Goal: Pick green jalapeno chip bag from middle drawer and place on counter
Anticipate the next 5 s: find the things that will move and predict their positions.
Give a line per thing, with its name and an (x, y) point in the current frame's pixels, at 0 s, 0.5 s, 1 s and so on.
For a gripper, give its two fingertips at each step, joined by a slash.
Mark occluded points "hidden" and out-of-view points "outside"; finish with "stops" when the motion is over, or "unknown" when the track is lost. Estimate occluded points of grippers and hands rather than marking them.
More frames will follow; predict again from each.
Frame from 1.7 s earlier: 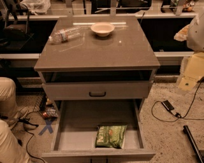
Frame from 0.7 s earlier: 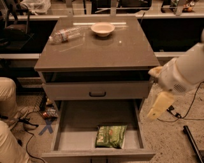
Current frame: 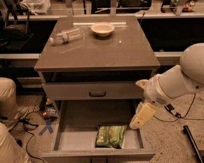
green jalapeno chip bag: (111, 137) (111, 137) (111, 137) (111, 137) (111, 137) (111, 137) (111, 137) (111, 137) (111, 137) (112, 136) (114, 133)
robot gripper: (132, 127)/(136, 83) (127, 129)/(131, 88) (121, 131)/(125, 93) (117, 132)/(120, 98) (118, 133)/(120, 100) (117, 137)/(117, 105) (114, 142)/(114, 111) (110, 145)/(109, 115) (109, 144)/(108, 119) (109, 140)/(109, 122) (112, 135)/(112, 123)

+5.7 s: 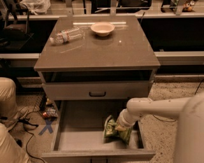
green jalapeno chip bag: (118, 130) (126, 121) (131, 113) (134, 107) (142, 93) (146, 77) (144, 59) (139, 53) (130, 47) (120, 44) (114, 45)
robot gripper: (115, 129)/(117, 125) (124, 121)/(126, 116) (129, 114)/(131, 109) (132, 107)/(134, 103) (139, 93)/(140, 87) (144, 78)/(145, 72) (141, 60)/(142, 53) (136, 55)/(138, 48) (127, 48)/(128, 42) (117, 44)/(118, 38) (110, 44)/(112, 38)

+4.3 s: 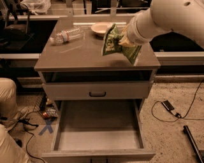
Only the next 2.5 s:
green jalapeno chip bag: (122, 44) (116, 44) (110, 45) (106, 45) (105, 45) (103, 44)
robot gripper: (119, 44)/(120, 38) (112, 44)/(114, 38) (106, 44)/(108, 38) (103, 46)/(105, 37) (105, 52)/(107, 34) (108, 58)/(109, 31)

